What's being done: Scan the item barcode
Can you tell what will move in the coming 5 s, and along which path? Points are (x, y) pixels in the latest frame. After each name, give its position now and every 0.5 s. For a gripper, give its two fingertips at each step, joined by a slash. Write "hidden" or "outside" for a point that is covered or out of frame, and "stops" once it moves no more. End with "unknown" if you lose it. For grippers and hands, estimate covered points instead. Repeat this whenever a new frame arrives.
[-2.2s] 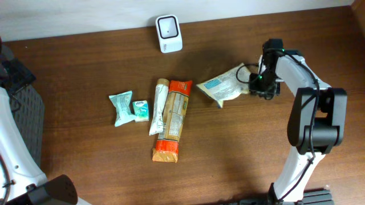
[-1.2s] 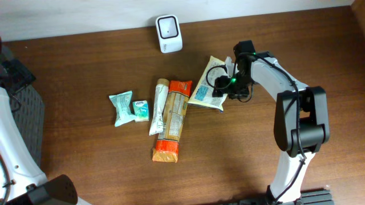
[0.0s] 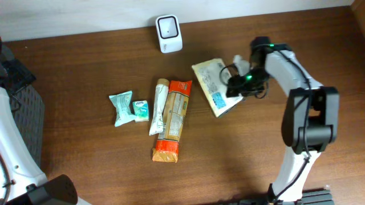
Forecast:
pale yellow snack bag: (218, 87) (222, 88) (225, 89) (224, 90) (216, 88) (212, 87) (216, 63) hidden hidden (187, 19) (196, 23)
right gripper: (227, 91)/(228, 96) (233, 88)/(234, 93) (238, 86)/(240, 90) (238, 85)/(253, 94) (219, 80)/(230, 86) (218, 88)/(222, 91) (225, 65)/(226, 69) (198, 28)/(202, 31) (186, 19)/(192, 21) (180, 18)/(189, 18) (188, 18)/(195, 20)

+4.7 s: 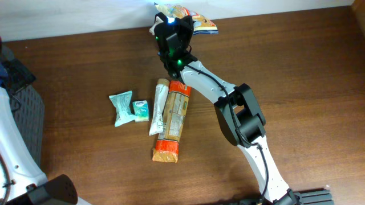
pale yellow snack bag: (187, 19) (202, 26) (279, 67) (281, 91) (277, 86) (274, 83) stops
orange spaghetti packet: (173, 121) (173, 121) (173, 121) (173, 121) (173, 121) (173, 121) (182, 117) (203, 107) (217, 101) (217, 98) (207, 96)
white tube with gold cap: (159, 107) (159, 107) (159, 107) (159, 107) (159, 107) (159, 107) (157, 107) (153, 108) stops
right gripper: (178, 17)/(187, 17) (194, 19)/(201, 23) (289, 67)/(290, 72) (282, 89)/(299, 102) (229, 84)/(238, 93) (189, 84)/(193, 91) (184, 87)/(187, 95) (203, 82)/(205, 88) (215, 85)/(215, 91) (215, 89)/(213, 94) (204, 85)/(203, 90)

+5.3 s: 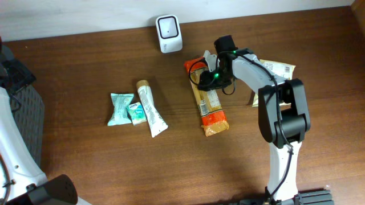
orange spaghetti packet: (206, 97) (218, 98) (231, 55) (180, 31) (163, 16) (156, 13) (163, 23) (228, 48) (265, 85) (269, 88) (269, 88)
right gripper: (199, 83)/(200, 89) (215, 85)/(215, 89) (229, 44)/(229, 48) (175, 28)/(182, 25) (160, 13)/(170, 16) (152, 10)/(163, 15) (157, 20)/(168, 23) (218, 40)/(227, 38) (265, 61)/(270, 67) (176, 73)/(184, 80) (157, 96)/(164, 100)

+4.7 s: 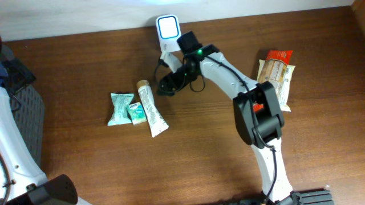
white tube with gold cap: (151, 109) (157, 107) (206, 73) (198, 42) (188, 17) (175, 19) (178, 31) hidden (295, 94) (304, 109) (306, 112)
right gripper: (158, 91)/(168, 95) (156, 100)/(161, 104) (202, 71)/(204, 75) (193, 37)/(195, 43) (182, 10)/(186, 17) (171, 14)/(179, 14) (175, 27)/(182, 29) (205, 42)/(211, 46) (264, 78)/(279, 84) (205, 57)/(213, 67) (166, 70)/(173, 76)

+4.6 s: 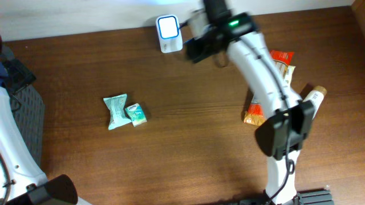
small green tissue pack: (136, 114) (136, 114) (136, 114) (136, 114) (143, 118) (182, 61) (201, 24) (176, 31) hidden hidden (173, 18)
right gripper: (188, 50)/(193, 60) (160, 75)/(169, 80) (132, 99)/(144, 100) (131, 114)/(141, 116) (140, 112)/(148, 116) (187, 59)/(188, 64) (204, 29)/(205, 34) (179, 28)/(181, 39) (174, 24)/(179, 30) (169, 20)/(176, 22) (168, 18)/(177, 19)

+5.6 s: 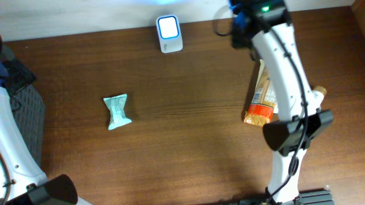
teal wipes pouch: (117, 112) (117, 112) (117, 112) (117, 112) (117, 112) (117, 112) (128, 108) (146, 101) (163, 98) (171, 107) (171, 107)
right gripper: (235, 41)/(242, 46) (269, 77)/(286, 78) (140, 61)/(144, 75) (118, 92)/(119, 102) (116, 83)/(118, 94) (114, 74)/(116, 86) (126, 73)/(128, 83) (147, 78)/(150, 84) (166, 79)/(170, 84) (176, 70)/(181, 78) (183, 69)/(195, 72)

